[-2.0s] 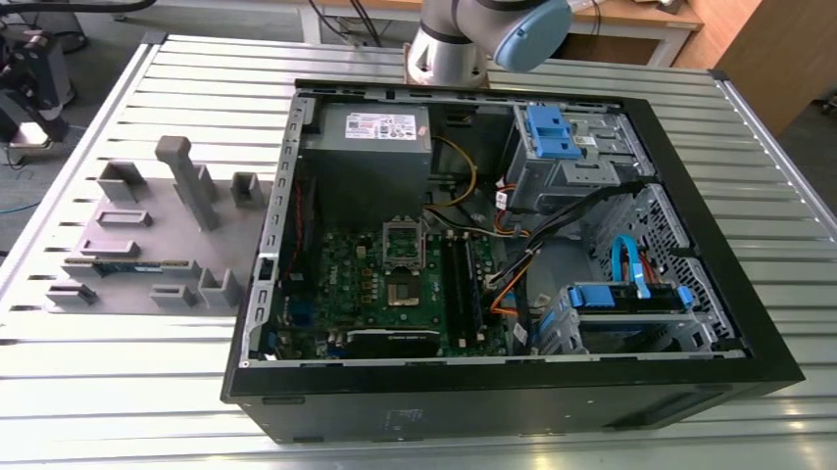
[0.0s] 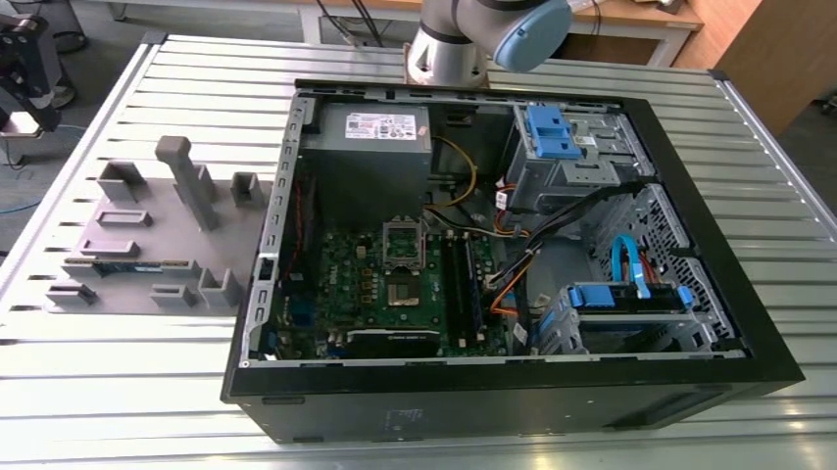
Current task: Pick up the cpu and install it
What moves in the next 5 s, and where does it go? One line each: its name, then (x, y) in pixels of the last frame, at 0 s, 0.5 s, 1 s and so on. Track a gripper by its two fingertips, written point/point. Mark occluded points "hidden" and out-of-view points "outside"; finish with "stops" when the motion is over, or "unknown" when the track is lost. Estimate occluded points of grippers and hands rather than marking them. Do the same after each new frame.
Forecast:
silver square CPU chip: (22, 124) (23, 124) (24, 124) (24, 124) (25, 124) (27, 124) (29, 124) (33, 124) (37, 124) (42, 125) (47, 125)
gripper: (58, 139)/(16, 141) (58, 139)/(16, 141) (59, 139)/(17, 141) (60, 139)/(17, 141) (61, 139)/(19, 141) (64, 139)/(22, 141) (67, 139)/(25, 141) (70, 139)/(28, 141) (74, 139)/(32, 141) (78, 139)/(36, 141) (83, 139)/(41, 141)

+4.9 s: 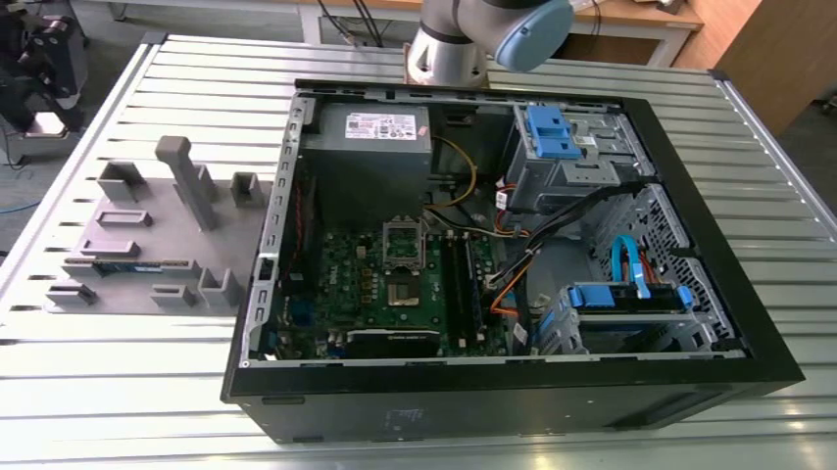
silver square CPU chip: (46, 125) (51, 125) (57, 125) (62, 125) (65, 125) (68, 125) (70, 125) (72, 125) (75, 125) (78, 125) (82, 125)
gripper: (82, 139)/(40, 141) (87, 139)/(45, 141) (92, 139)/(51, 141) (97, 139)/(56, 141) (100, 139)/(58, 141) (100, 139)/(59, 141) (102, 139)/(61, 141) (105, 139)/(63, 141) (108, 139)/(67, 141) (112, 139)/(71, 141) (116, 139)/(75, 141)

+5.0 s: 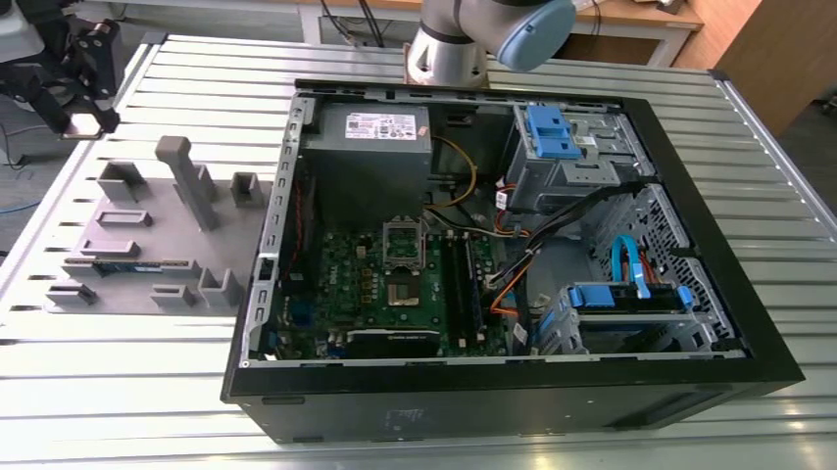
silver square CPU chip: (82, 125) (88, 126) (93, 126) (98, 126) (104, 127) (112, 127) (123, 127) (134, 128) (145, 128) (154, 128) (165, 128)
gripper: (116, 139)/(75, 141) (120, 139)/(79, 141) (124, 139)/(83, 141) (129, 139)/(87, 141) (134, 139)/(93, 141) (143, 139)/(102, 141) (152, 139)/(111, 141) (163, 139)/(122, 141) (173, 140)/(133, 141) (183, 140)/(143, 141) (193, 140)/(153, 141)

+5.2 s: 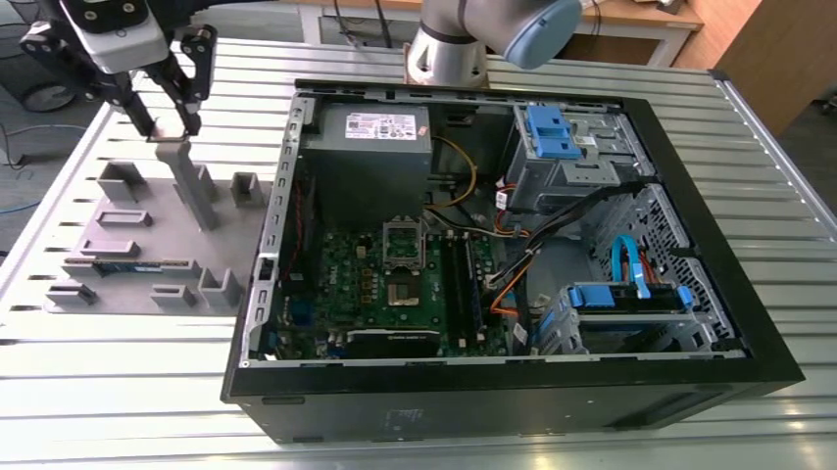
silver square CPU chip: (169, 128) (178, 129) (187, 129) (195, 129) (204, 129) (213, 129) (222, 129) (231, 130) (241, 131) (256, 131) (271, 132)
gripper: (197, 140)/(157, 141) (207, 140)/(167, 141) (216, 140)/(176, 141) (224, 140)/(184, 141) (232, 140)/(192, 141) (240, 140)/(200, 141) (247, 140)/(208, 141) (255, 140)/(215, 141) (264, 140)/(225, 141) (276, 140)/(237, 141) (289, 140)/(250, 141)

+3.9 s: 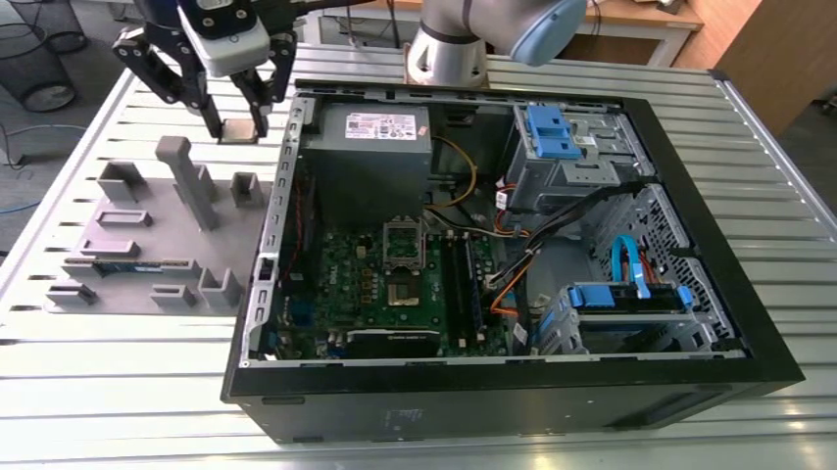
silver square CPU chip: (238, 131) (253, 131) (268, 132) (283, 132) (297, 133) (315, 133) (334, 134) (352, 134) (371, 135) (392, 136) (408, 137)
gripper: (262, 140)/(223, 141) (273, 140)/(234, 141) (286, 140)/(247, 141) (300, 140)/(261, 142) (316, 140)/(278, 142) (334, 140)/(296, 142) (353, 141)/(315, 142) (373, 141)/(335, 142) (391, 141)/(354, 143) (410, 141)/(373, 143) (429, 142)/(392, 143)

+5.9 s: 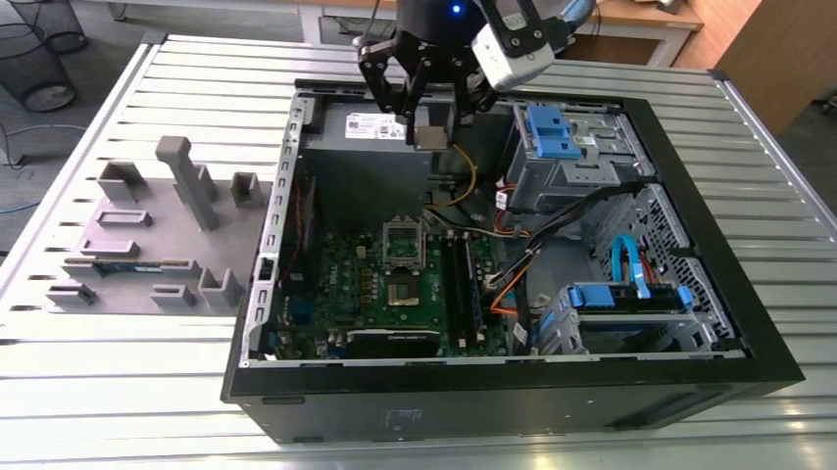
silver square CPU chip: (430, 137) (430, 137) (431, 139) (432, 144) (432, 148) (433, 153) (433, 158) (433, 163) (433, 169) stops
gripper: (450, 142)/(413, 143) (450, 142)/(414, 143) (450, 143)/(414, 144) (451, 147)/(414, 148) (451, 151)/(414, 153) (452, 157)/(415, 158) (453, 162)/(415, 164) (454, 167)/(415, 169) (454, 174)/(416, 175) stops

